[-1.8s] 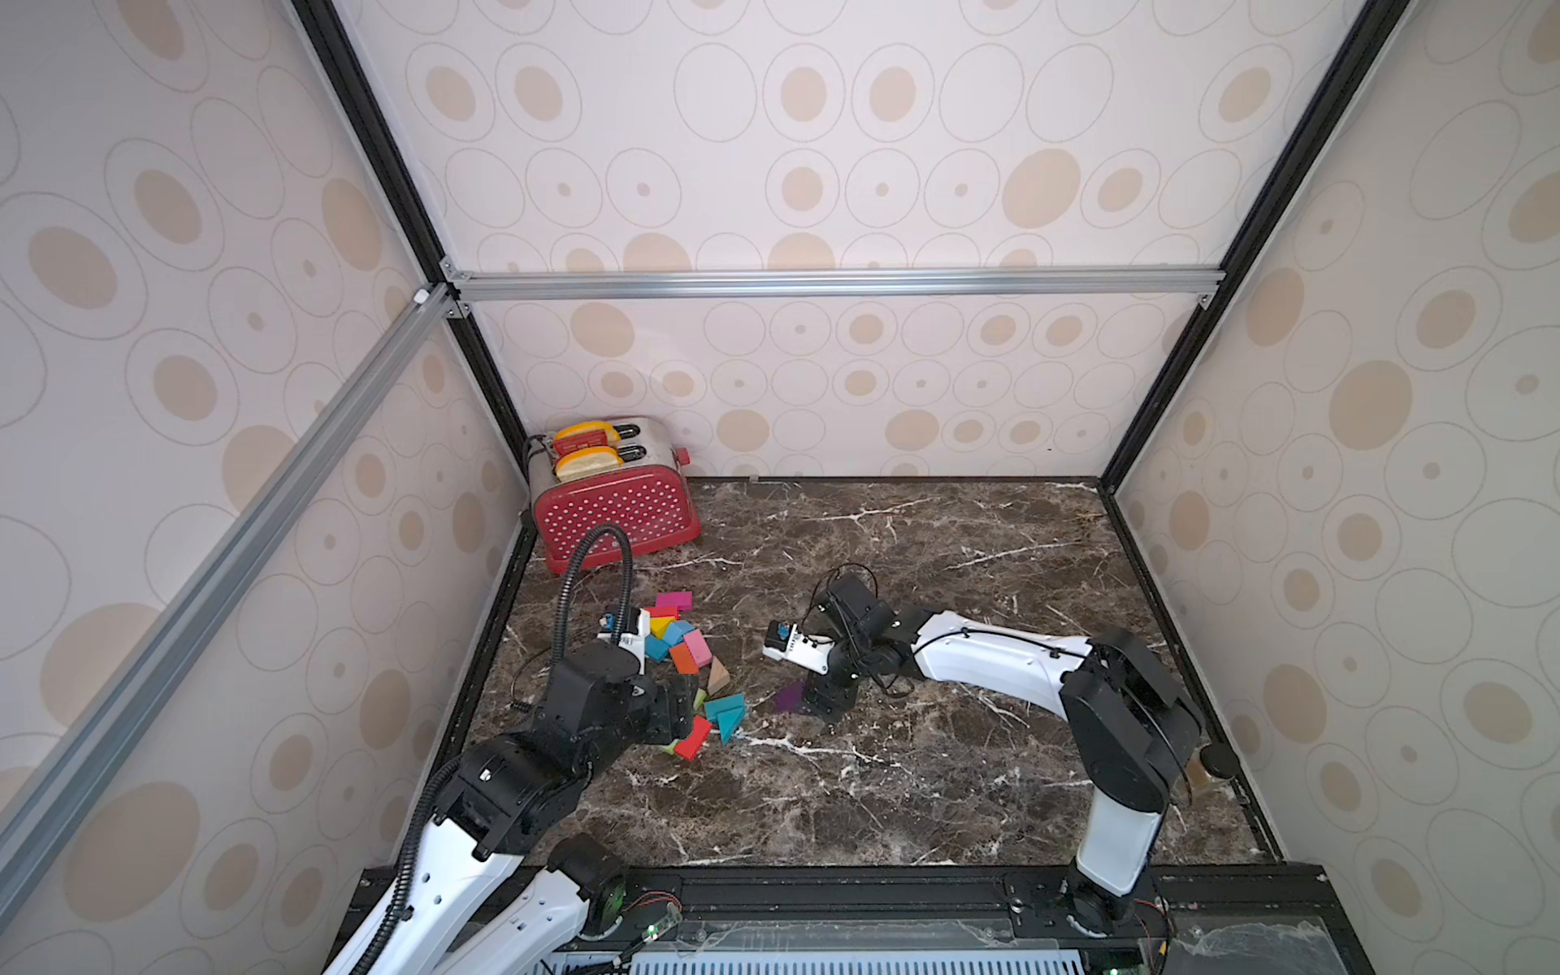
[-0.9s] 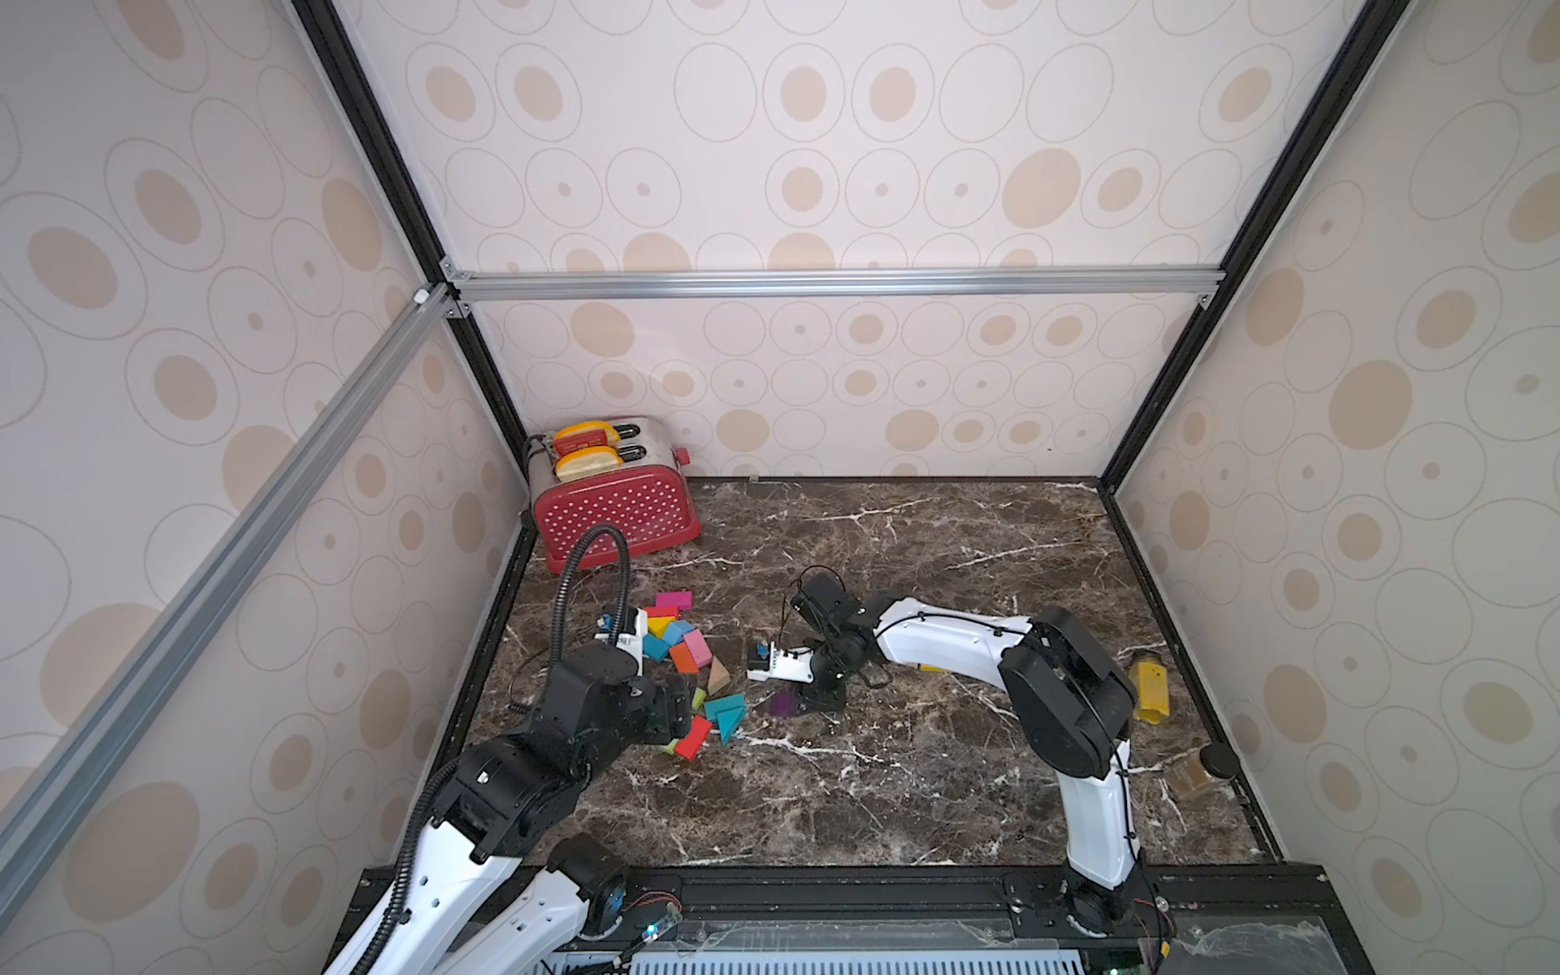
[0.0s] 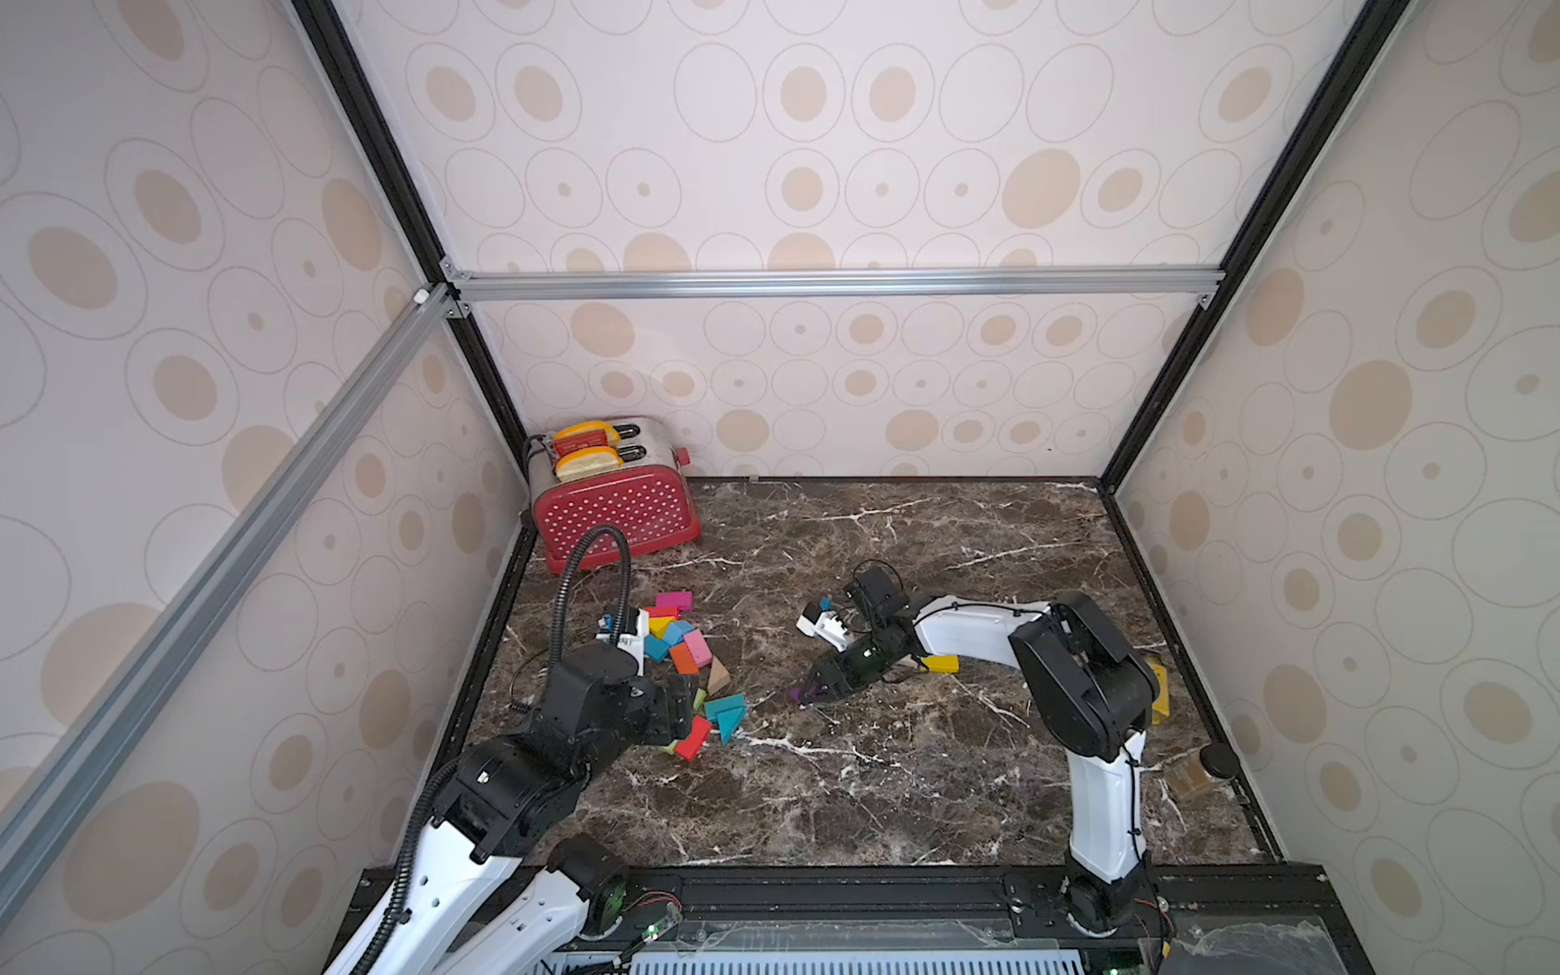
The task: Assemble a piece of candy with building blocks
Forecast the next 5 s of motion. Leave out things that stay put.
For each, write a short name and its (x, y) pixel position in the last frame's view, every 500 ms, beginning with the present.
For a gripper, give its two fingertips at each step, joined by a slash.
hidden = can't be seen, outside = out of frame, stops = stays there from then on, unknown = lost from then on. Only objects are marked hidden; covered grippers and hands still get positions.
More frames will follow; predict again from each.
purple triangular block: (802, 692) (812, 682) (810, 684) (807, 684) (804, 682) (803, 680) (802, 678) (855, 620) (894, 587) (909, 594) (919, 598)
robot's right gripper: (803, 698)/(816, 697) (804, 686)/(826, 688) (814, 686)/(840, 668) (816, 706)/(818, 665) (814, 705)/(812, 678) (808, 694)/(807, 677) (809, 690)/(808, 674) (850, 635)/(853, 620) (909, 589)/(914, 576) (914, 599)/(919, 587) (916, 602)/(920, 591)

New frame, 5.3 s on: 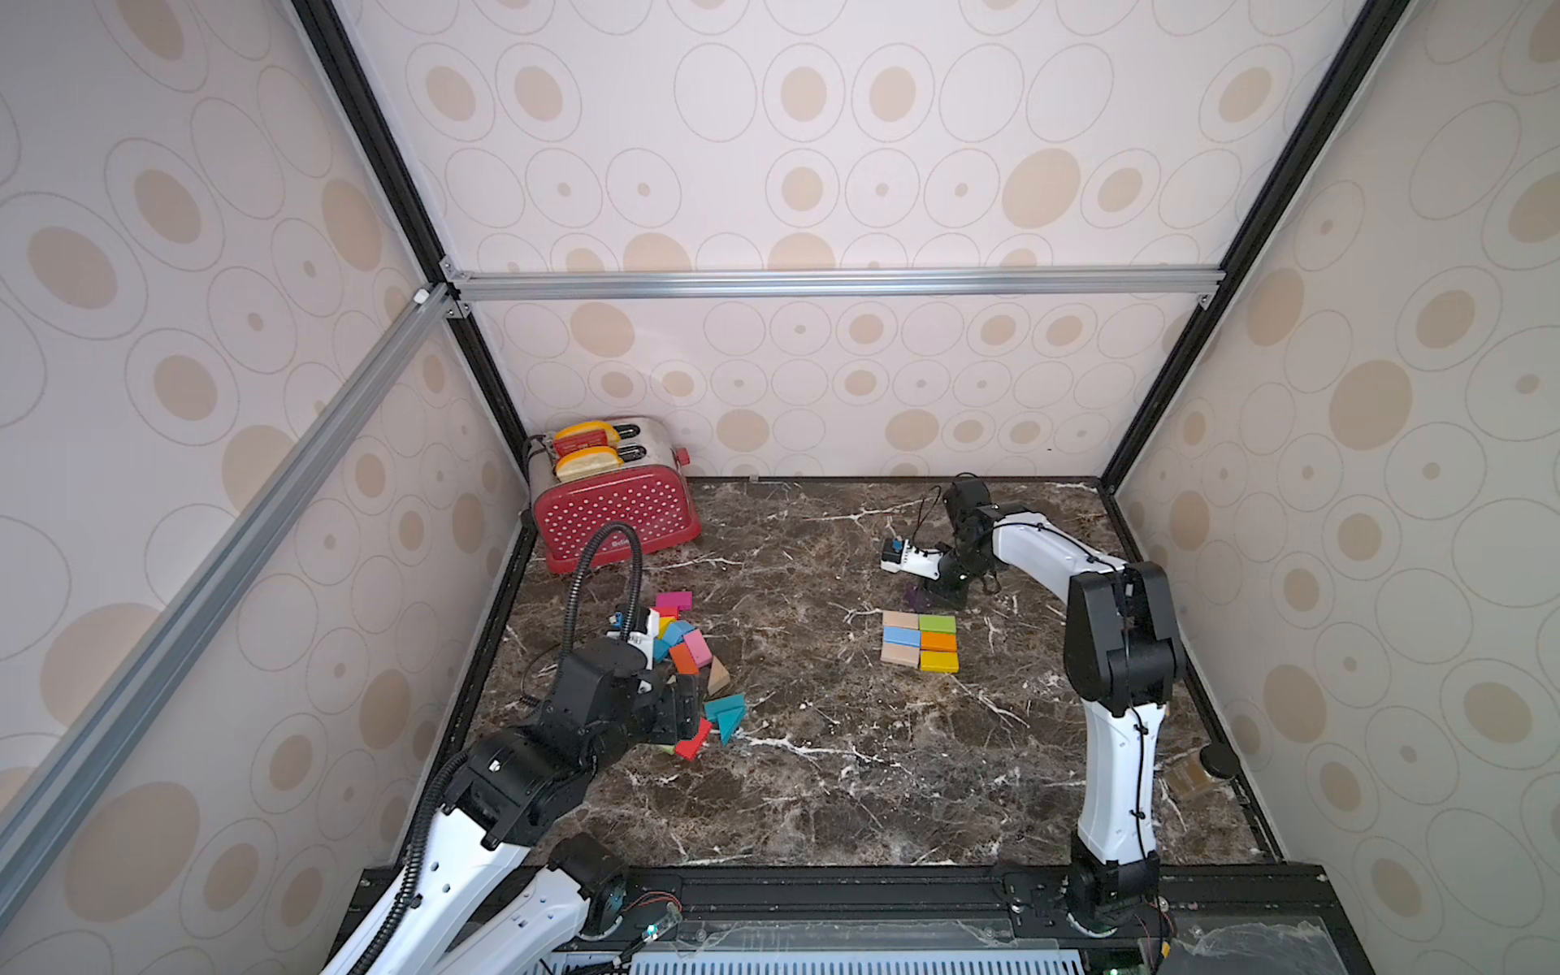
robot's left gripper: (652, 683)/(705, 682) (652, 683)/(705, 682) (654, 683)/(706, 682) (672, 703)/(719, 697) (711, 723)/(750, 723) (719, 719)/(755, 721) (723, 719)/(754, 722) (727, 721)/(753, 724) (728, 725)/(749, 727) (731, 724)/(748, 726) (747, 722)/(761, 725)
robot's right gripper: (917, 606)/(922, 594) (914, 613)/(922, 591) (909, 575)/(926, 550) (826, 675)/(842, 649) (872, 694)/(895, 672) (884, 706)/(907, 684) stops

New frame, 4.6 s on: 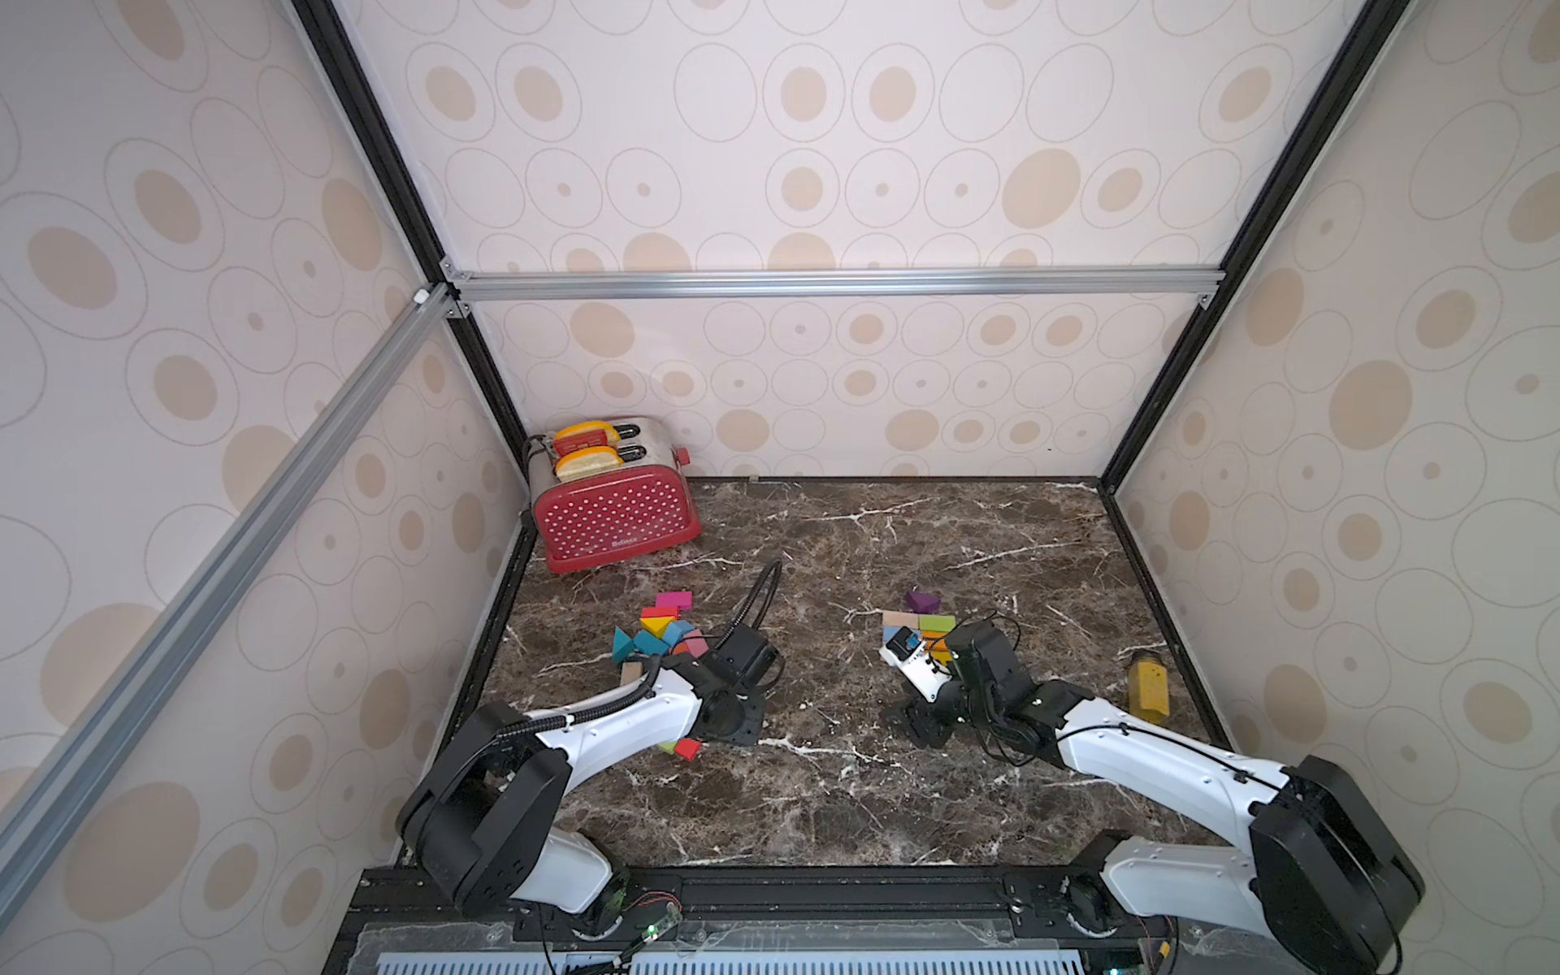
robot's left gripper: (731, 725)/(748, 726) (753, 724)/(766, 727) (794, 722)/(806, 725) (866, 709)/(876, 715) (892, 699)/(905, 711) (882, 698)/(894, 708) (890, 699)/(898, 706) stops
robot's right gripper: (882, 713)/(905, 691) (888, 706)/(914, 684) (925, 685)/(956, 670) (970, 669)/(1006, 665) stops

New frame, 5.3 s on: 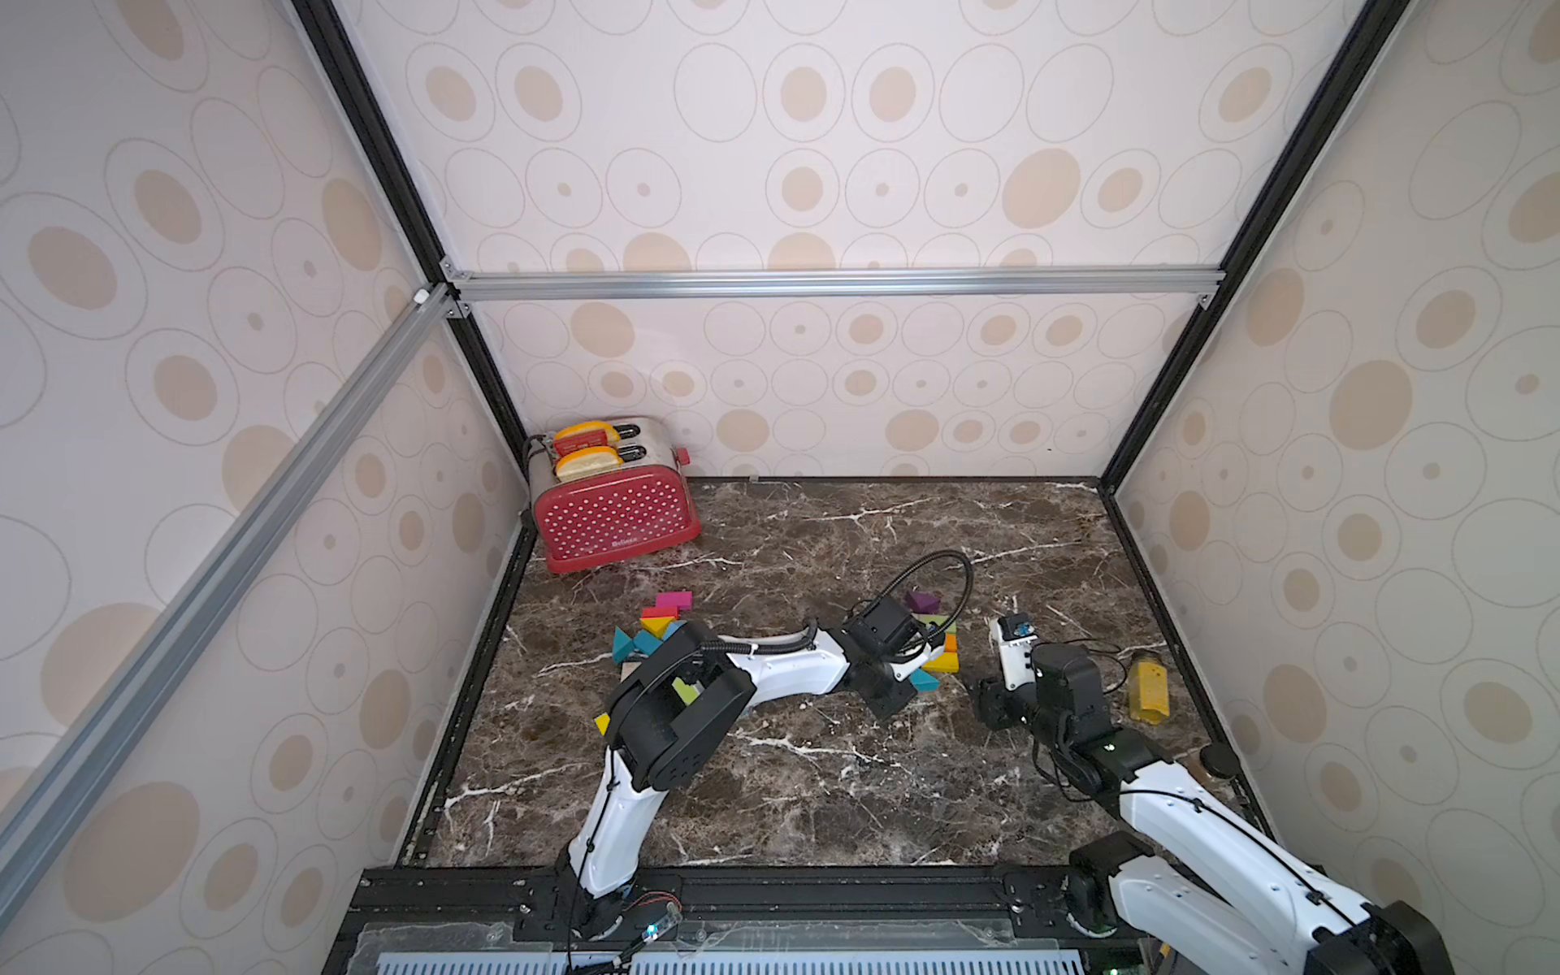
teal rectangular block: hidden hidden hidden (726, 707) (726, 707) (721, 707) (717, 704) (772, 643) (774, 615) (781, 616) (796, 620)
robot's left gripper: (900, 695)/(902, 697) (899, 690)/(907, 699) (829, 643)/(857, 660) (638, 659)/(694, 661) (615, 669)/(676, 669) stops
robot's right gripper: (966, 672)/(1001, 669) (966, 673)/(1001, 670) (954, 667)/(987, 662) (792, 692)/(810, 661) (756, 718)/(760, 678) (727, 724)/(727, 698) (724, 716)/(725, 699) (793, 661)/(796, 646) (777, 626)/(780, 612) (775, 625)/(778, 610) (807, 635)/(810, 622)

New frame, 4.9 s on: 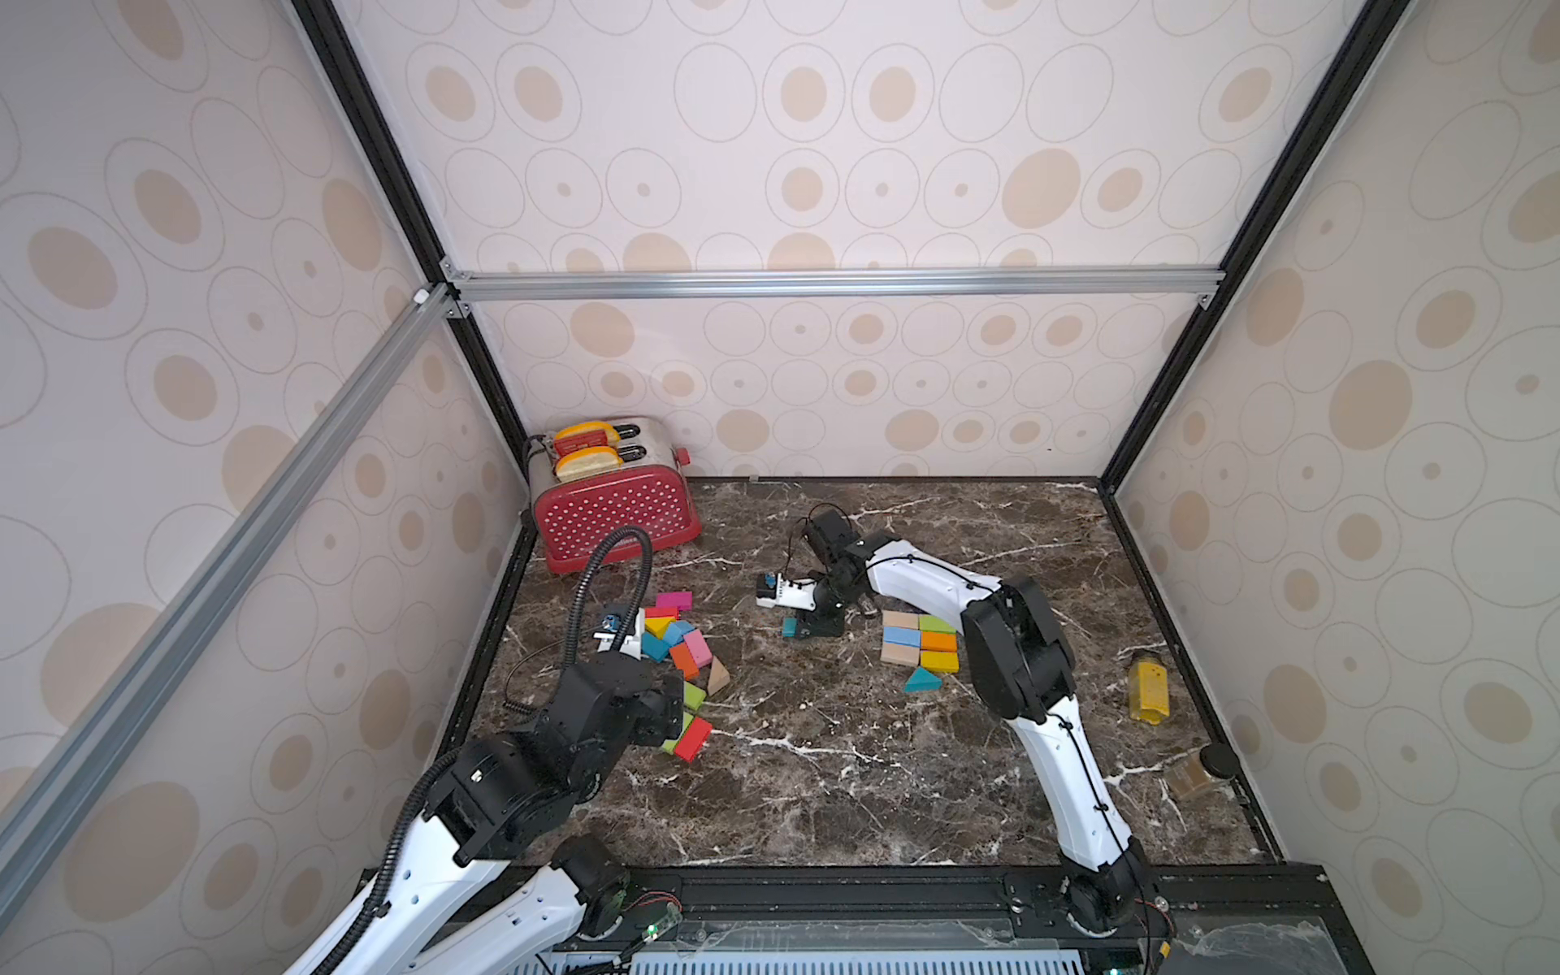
robot's left gripper: (620, 672)/(682, 673) (620, 672)/(682, 673) (622, 672)/(685, 674) (626, 672)/(688, 674) (659, 681)/(702, 670) (694, 646)/(726, 638) (693, 646)/(721, 638) (693, 647)/(720, 638) (687, 650)/(717, 640) (696, 653)/(724, 643) (703, 643)/(727, 636)
robot's right gripper: (798, 635)/(801, 622) (814, 628)/(818, 615) (810, 633)/(815, 614) (808, 632)/(817, 606) (844, 660)/(864, 637) (863, 691)/(884, 667) (865, 696)/(886, 673) stops

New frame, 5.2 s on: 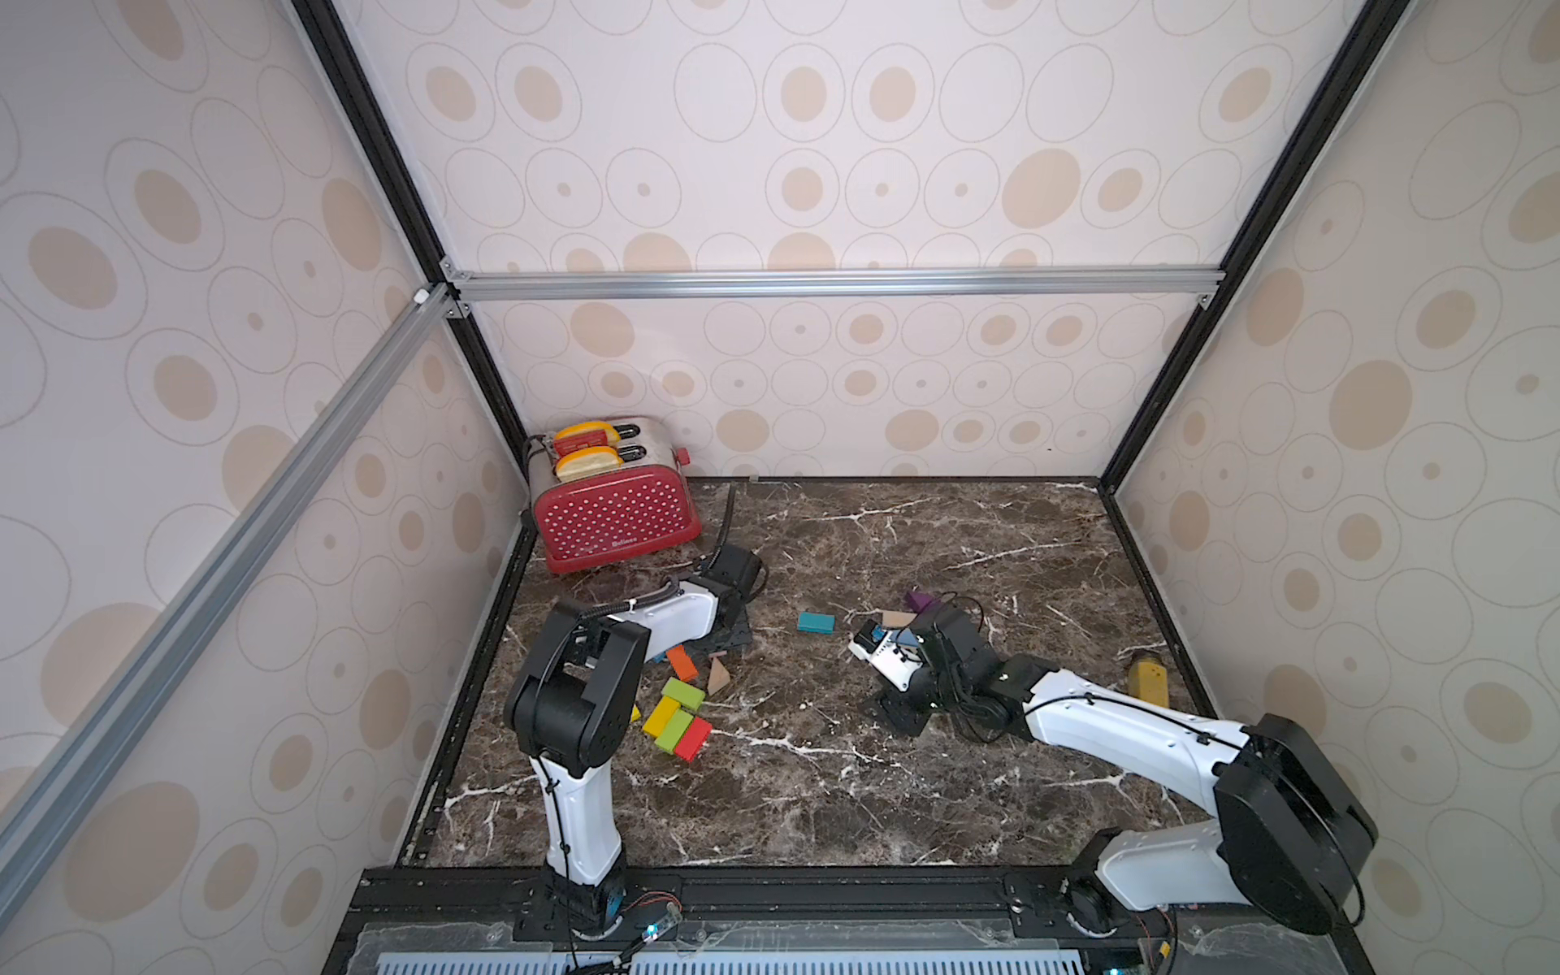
light pink rectangular block: hidden hidden (824, 553) (838, 579) (853, 605) (868, 631) (865, 626) (863, 624) (861, 624) (856, 624) (848, 624)
robot's left gripper: (708, 641)/(723, 636) (732, 593)/(748, 593) (814, 556)/(825, 566) (858, 597)/(862, 611) (862, 621)/(863, 635) (860, 628)/(860, 641) (858, 623)/(859, 636) (855, 619)/(856, 633) (854, 617)/(855, 634) (855, 591)/(859, 619) (718, 533)/(754, 554)
robot's right gripper: (860, 707)/(881, 684) (878, 698)/(901, 677) (925, 690)/(953, 673) (931, 698)/(960, 682) (930, 701)/(958, 685) (928, 702)/(956, 685) (925, 703)/(954, 686) (923, 704)/(951, 687) (922, 705)/(950, 689) (922, 706)/(950, 689) (835, 662)/(860, 642)

